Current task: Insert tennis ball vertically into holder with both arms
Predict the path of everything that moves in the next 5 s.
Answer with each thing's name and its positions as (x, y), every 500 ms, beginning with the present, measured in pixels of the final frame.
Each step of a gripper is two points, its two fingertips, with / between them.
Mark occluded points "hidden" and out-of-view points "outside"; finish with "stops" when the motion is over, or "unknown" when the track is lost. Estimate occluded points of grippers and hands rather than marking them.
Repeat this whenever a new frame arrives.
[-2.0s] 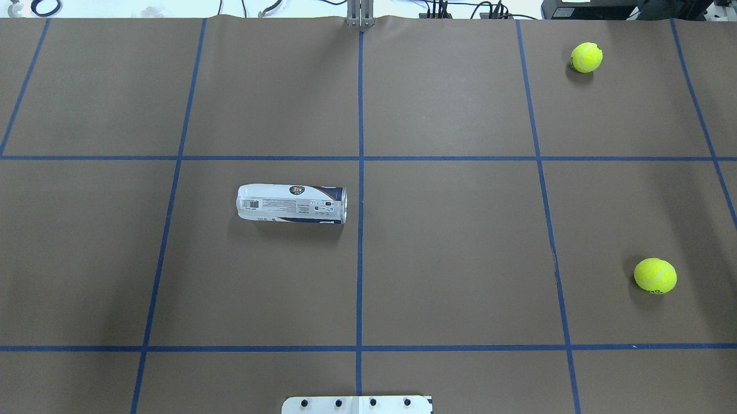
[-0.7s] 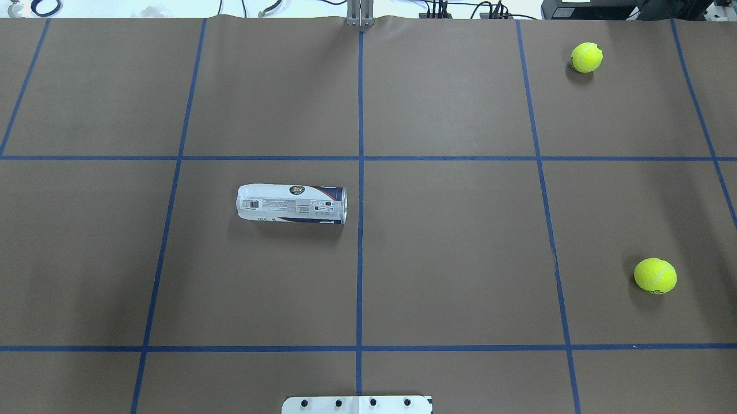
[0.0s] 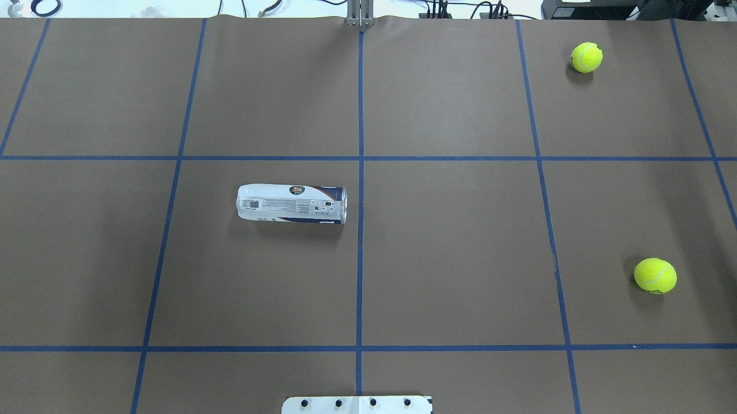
robot's left gripper: outside outside (91, 39)/(115, 75) (209, 82)/(228, 120) (277, 129)/(288, 170) (316, 146)/(317, 191) (326, 161)/(326, 205) (331, 165)/(331, 207) (331, 173)/(331, 215) (340, 171)/(339, 214) (338, 167)/(338, 210)

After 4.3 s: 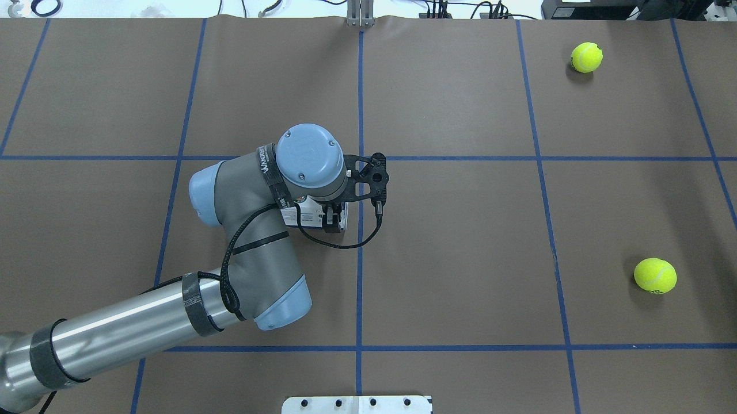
clear tennis ball can: (294, 206) (294, 206) (295, 207) (296, 207) (299, 208) (303, 210) (306, 212) (308, 212) (310, 214) (312, 214) (318, 211)
robot's left gripper: (334, 175)/(334, 216) (341, 167)/(340, 210) (335, 169)/(335, 211) (329, 173)/(333, 215) (325, 178)/(333, 218) (323, 186)/(333, 225) (327, 190)/(336, 229) (329, 191)/(338, 230) (331, 191)/(340, 230) (333, 192)/(342, 229) (350, 187)/(357, 220)

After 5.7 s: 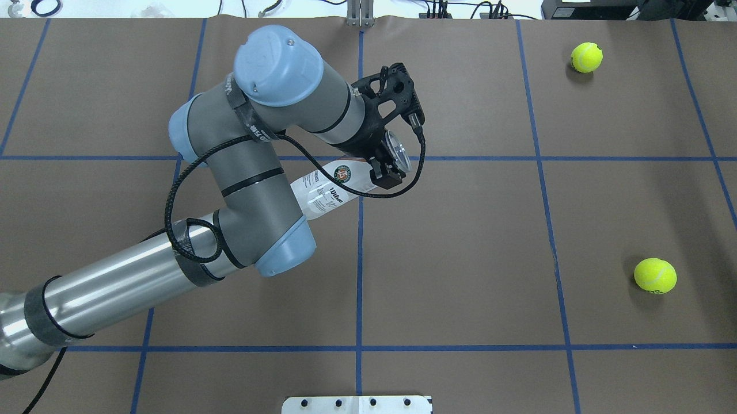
clear tennis ball can: (349, 181) (387, 160) (415, 132) (406, 132) (395, 153) (388, 167) stops
robot's left gripper: (386, 142)/(397, 176) (428, 113)/(441, 151) (435, 88)/(448, 129) (413, 88)/(428, 126) (393, 117)/(408, 152) (391, 132)/(405, 166) stops
robot's right gripper: outside outside outside outside outside outside (717, 161)/outside (691, 213)/(736, 219) (649, 239)/(695, 245) (647, 261)/(695, 264) (639, 273)/(687, 276)

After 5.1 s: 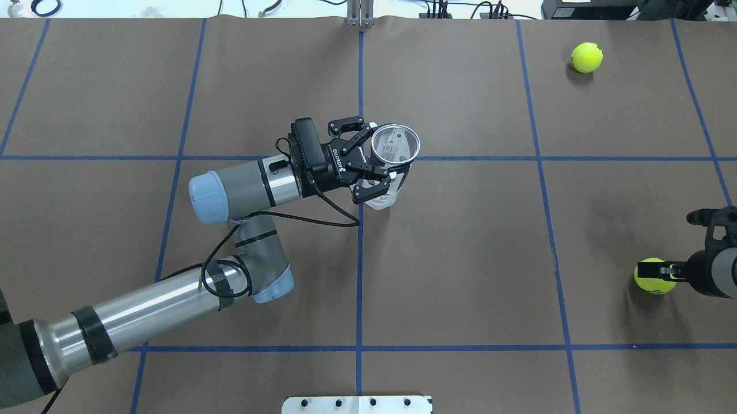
yellow tennis ball: (655, 276) (655, 274) (632, 247) (582, 198) (523, 142) (478, 120) (423, 112) (388, 124) (385, 138) (385, 146) (383, 145)
robot's left gripper: (393, 129)/(407, 164) (393, 130)/(407, 165) (392, 132)/(406, 166) (382, 138)/(395, 172) stops
robot's right gripper: (638, 276)/(686, 278) (638, 277)/(673, 278) (611, 253)/(643, 256) (568, 192)/(598, 199) (492, 135)/(529, 144) (463, 116)/(502, 129) (402, 106)/(441, 121) (367, 122)/(406, 135) (366, 134)/(405, 146) (362, 131)/(416, 148) (367, 122)/(422, 139)

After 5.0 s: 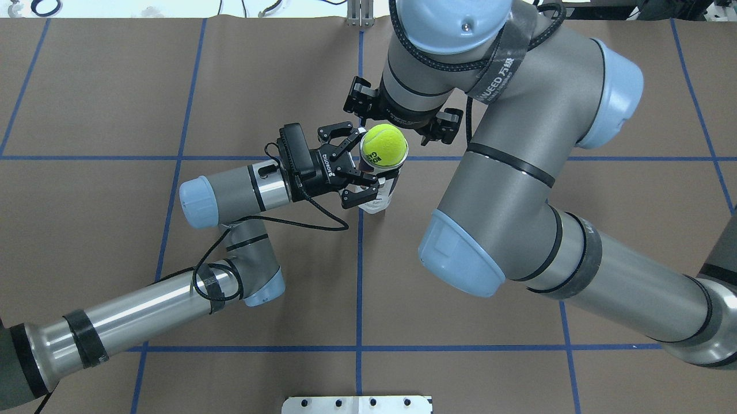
yellow tennis ball: (383, 145) (380, 147) (372, 148) (372, 148) (372, 149) (370, 150) (370, 151) (371, 151) (370, 153) (365, 159) (378, 191)
robot's left gripper: (382, 135)/(397, 169) (377, 129)/(394, 169) (373, 126)/(391, 169) (372, 126)/(390, 169) (372, 128)/(390, 170) (372, 128)/(390, 170) (372, 128)/(390, 170) (373, 128)/(390, 171) (369, 130)/(387, 173) stops
robot's right gripper: (367, 122)/(421, 139) (376, 112)/(430, 130) (381, 103)/(436, 122) (380, 108)/(434, 126) (376, 135)/(405, 144) (380, 158)/(380, 158) (376, 157)/(376, 157) (375, 144)/(375, 144) (382, 136)/(382, 136) (375, 141)/(375, 141) (373, 132)/(373, 132)

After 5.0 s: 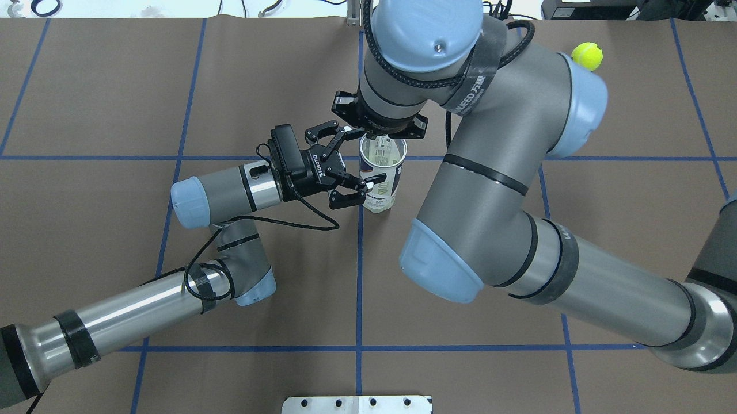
yellow tennis ball: (586, 58) hidden (586, 58) (586, 58) (586, 58) (586, 58) (587, 56) (589, 52) (592, 48) (588, 29) (580, 21)
robot's left gripper: (367, 133)/(384, 175) (367, 135)/(385, 177) (368, 136)/(385, 178) (367, 137)/(384, 179) (366, 137)/(383, 180) (366, 137)/(383, 180) (365, 139)/(382, 181) (363, 140)/(380, 183) (363, 140)/(380, 182) (361, 142)/(378, 184) (362, 147)/(378, 189)
robot's right gripper: (372, 133)/(372, 133) (414, 72)/(439, 80) (543, 21)/(599, 26) (608, 12)/(654, 8) (610, 40)/(648, 34) (581, 54)/(619, 47) (568, 63)/(606, 54) (570, 69)/(606, 60) (579, 59)/(605, 53) (573, 39)/(600, 34) (562, 31)/(590, 27)

